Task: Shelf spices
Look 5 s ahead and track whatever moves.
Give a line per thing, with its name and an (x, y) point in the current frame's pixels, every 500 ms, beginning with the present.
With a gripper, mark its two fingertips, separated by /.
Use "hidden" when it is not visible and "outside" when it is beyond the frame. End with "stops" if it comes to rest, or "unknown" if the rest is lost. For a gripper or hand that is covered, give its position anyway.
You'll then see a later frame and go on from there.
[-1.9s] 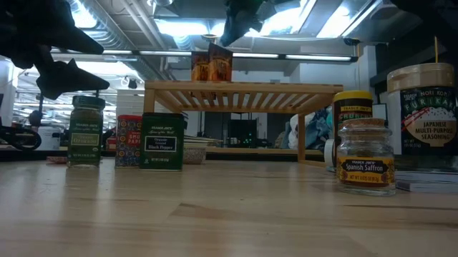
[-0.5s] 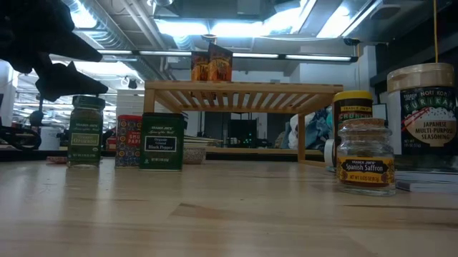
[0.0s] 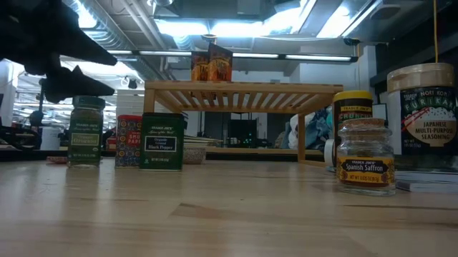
red smoked paprika tin: (132, 141) (132, 141) (132, 141) (132, 141) (142, 141) (149, 142) stops
robot's left gripper: (115, 90)/(117, 62) (129, 77)/(122, 50) (138, 78)/(132, 61) (139, 104)/(134, 86) (145, 123)/(142, 111) (159, 99)/(155, 88) (153, 107)/(152, 99) (150, 128)/(146, 124) (150, 132)/(146, 128) stops

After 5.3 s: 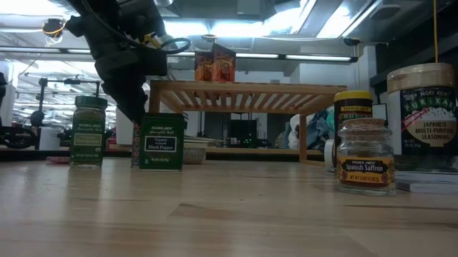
red smoked paprika tin: (149, 142) (149, 142) (151, 132) (164, 85) (183, 19) (171, 26) (174, 36) (180, 47) (187, 58) (185, 63) (182, 65)
robot's left gripper: (148, 132)/(147, 128) (148, 132)/(147, 129) (144, 125)/(141, 119) (161, 82)/(160, 70) (172, 15)/(173, 3) (158, 16)/(161, 11) (172, 56)/(174, 52) (177, 57)/(178, 54) (179, 56)/(180, 51) (174, 59)/(176, 56) (174, 61)/(176, 56)

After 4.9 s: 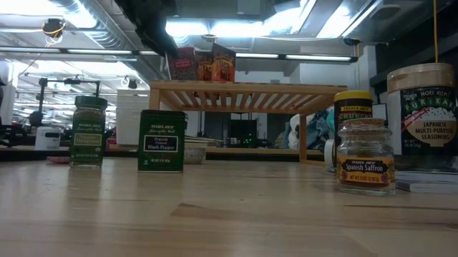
red smoked paprika tin: (182, 65) (182, 65) (185, 63) (182, 64) (172, 67) (172, 67) (172, 67) (173, 67) (174, 67) (175, 67) (180, 66)
robot's left gripper: (174, 61)/(176, 56) (175, 60)/(176, 56) (178, 58)/(179, 53) (179, 58)/(181, 52) (179, 58)/(182, 51) (173, 63)/(175, 56) (176, 75)/(178, 70) (188, 77)/(190, 72) (187, 77)/(190, 73) (189, 75)/(191, 72) (194, 72)/(196, 69)

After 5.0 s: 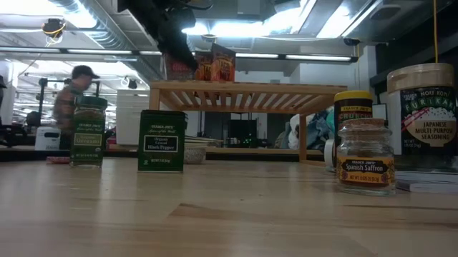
robot's left gripper: (194, 72)/(196, 69) (196, 71)/(197, 67) (199, 68)/(201, 64) (200, 67)/(202, 63) (200, 67)/(202, 61) (193, 52)/(195, 45) (150, 39)/(149, 25) (149, 70)/(146, 57) (159, 95)/(158, 92) (155, 97)/(153, 92) (153, 94)/(147, 87)

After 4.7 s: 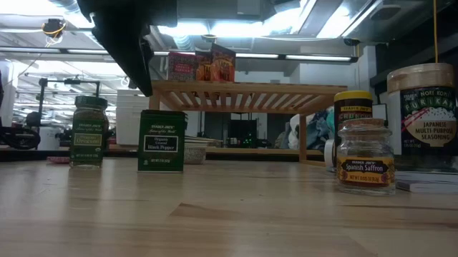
green black pepper tin: (161, 141) (161, 141) (161, 141) (162, 141) (167, 136) (184, 109) (196, 69) (202, 48) (201, 56) (201, 63) (202, 64)
robot's left gripper: (153, 95)/(149, 89) (151, 108)/(145, 104) (162, 118)/(158, 115) (168, 133)/(166, 134) (175, 131)/(174, 130) (192, 95)/(192, 93) (204, 44)/(205, 42) (204, 45)/(206, 43) (204, 51)/(205, 49) (204, 60)/(205, 58) (204, 61)/(206, 58)

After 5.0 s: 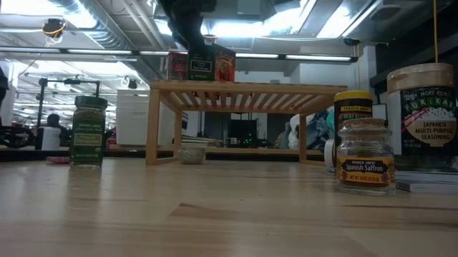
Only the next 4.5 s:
glass saffron jar with cork: (366, 157) (366, 157) (366, 157) (366, 157) (366, 157) (366, 157) (366, 157) (373, 157) (381, 158) (387, 158)
robot's left gripper: (204, 61)/(206, 58) (208, 59)/(211, 56) (211, 58)/(215, 55) (219, 52)/(223, 49) (233, 37)/(235, 31) (248, 47)/(249, 39) (273, 81)/(271, 69) (320, 101)/(330, 91) (355, 120)/(378, 111) (355, 121)/(377, 115)

